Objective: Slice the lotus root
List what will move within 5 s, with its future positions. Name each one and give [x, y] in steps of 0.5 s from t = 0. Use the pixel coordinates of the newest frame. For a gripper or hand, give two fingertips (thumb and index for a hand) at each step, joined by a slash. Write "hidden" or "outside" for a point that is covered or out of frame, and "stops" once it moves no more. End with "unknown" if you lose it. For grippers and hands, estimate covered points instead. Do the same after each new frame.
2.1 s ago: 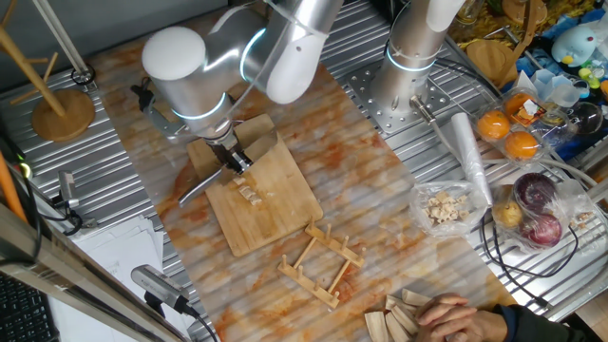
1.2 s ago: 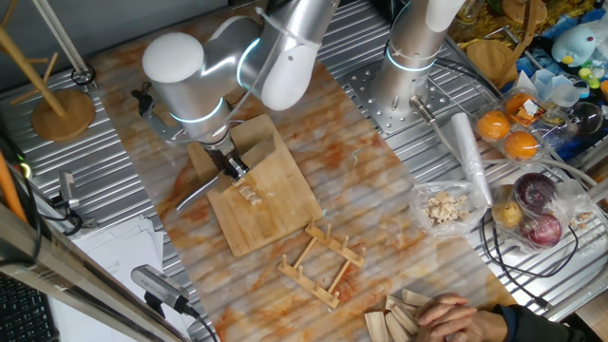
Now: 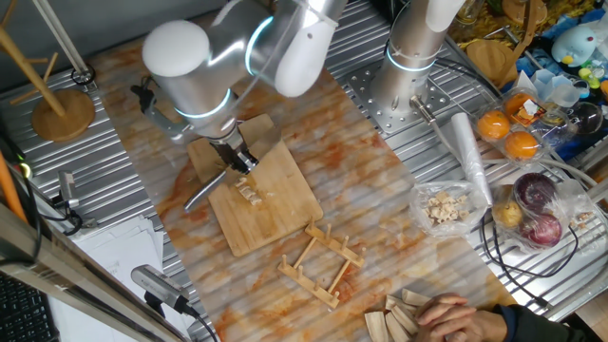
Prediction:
steel cleaver knife: [242, 165] [243, 170] [246, 174] [248, 177] stops
gripper: [244, 172]/[244, 171] [246, 179]/[246, 179] [249, 184]/[249, 184] [251, 186]/[251, 185] [251, 187]/[250, 186] stops

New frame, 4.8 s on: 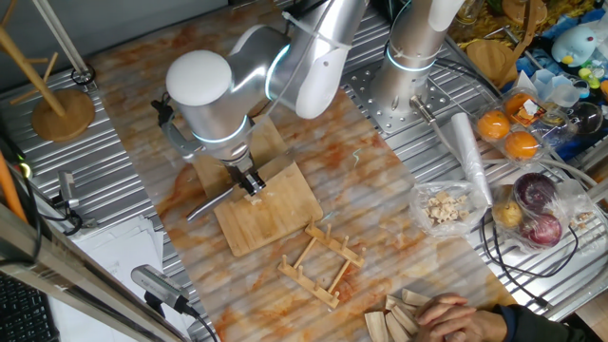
steel cleaver knife: [249, 181] [246, 179] [243, 178] [240, 177] [237, 176] [234, 175] [231, 173] [228, 172] [225, 171] [221, 170] [218, 169]
gripper: [251, 191]/[251, 191] [254, 190]/[254, 190] [254, 191]/[253, 190] [253, 195]/[253, 195] [253, 197]/[252, 197] [252, 198]/[252, 198] [252, 198]/[252, 198] [253, 196]/[253, 196] [250, 196]/[250, 196] [237, 194]/[237, 194] [213, 188]/[213, 188]

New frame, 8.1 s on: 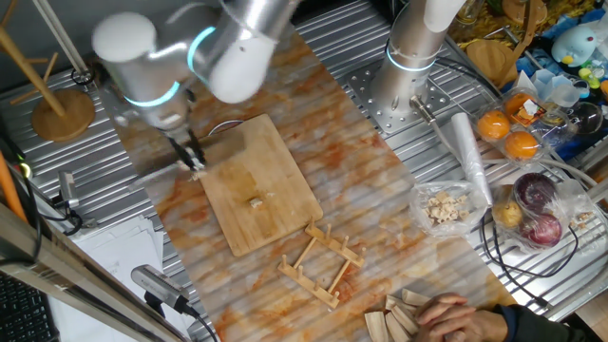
steel cleaver knife: [199, 161] [231, 169] [268, 197] [277, 198] [280, 199] [281, 197] [282, 193] [283, 191] [282, 181] [279, 173] [272, 191]
gripper: [198, 169]/[198, 168] [237, 183]/[236, 183] [275, 198]/[274, 198] [288, 204]/[288, 204] [287, 202]/[287, 202] [288, 202]/[288, 202] [290, 197]/[290, 197] [289, 193]/[289, 193] [289, 184]/[289, 183] [284, 170]/[284, 170] [282, 184]/[282, 183]

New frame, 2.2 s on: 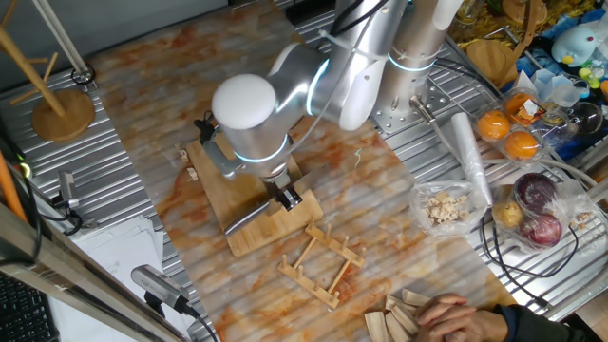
steel cleaver knife: [280, 199] [282, 195] [283, 192] [283, 188] [281, 177] [277, 176] [269, 200] [266, 217] [266, 223] [276, 235] [293, 249]
gripper: [286, 202]/[286, 202] [289, 201]/[289, 201] [288, 197]/[288, 197] [289, 191]/[289, 191] [287, 174]/[287, 174] [284, 173]/[284, 173] [281, 199]/[281, 199] [277, 228]/[276, 227] [277, 229]/[277, 228] [279, 231]/[279, 230] [303, 246]/[302, 246]

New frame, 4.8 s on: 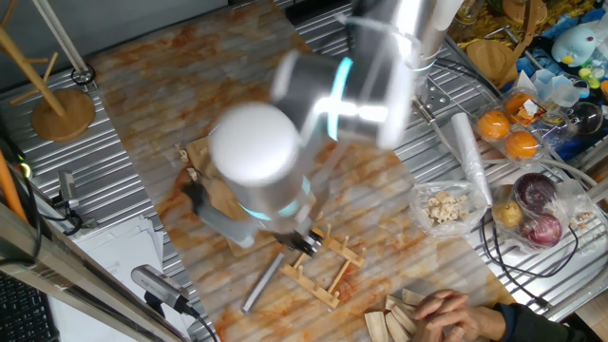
steel cleaver knife: [290, 249] [297, 250] [296, 252] [298, 253] stops
hand on the left: [455, 332]/[464, 314] [455, 332]/[464, 314] [455, 332]/[464, 314] [455, 332]/[464, 314] [455, 332]/[464, 314] [455, 332]/[464, 315] [455, 332]/[464, 315] [454, 331]/[462, 315] [452, 327]/[454, 313] [449, 324]/[445, 311] [447, 321]/[439, 309]
hand on the right: [447, 337]/[420, 321] [447, 337]/[420, 321] [447, 337]/[420, 321] [447, 337]/[420, 321] [447, 337]/[420, 321] [447, 337]/[420, 321] [447, 337]/[420, 321] [443, 333]/[418, 316] [426, 309]/[407, 291] [409, 286]/[396, 265] [395, 267]/[388, 245]
gripper: [297, 242]/[297, 242] [305, 245]/[304, 245] [305, 250]/[305, 250] [304, 253]/[304, 253] [306, 252]/[306, 252] [306, 253]/[305, 253] [306, 255]/[304, 254] [313, 254]/[299, 247] [321, 233]/[306, 223] [303, 190]/[299, 187] [278, 161]/[278, 161]

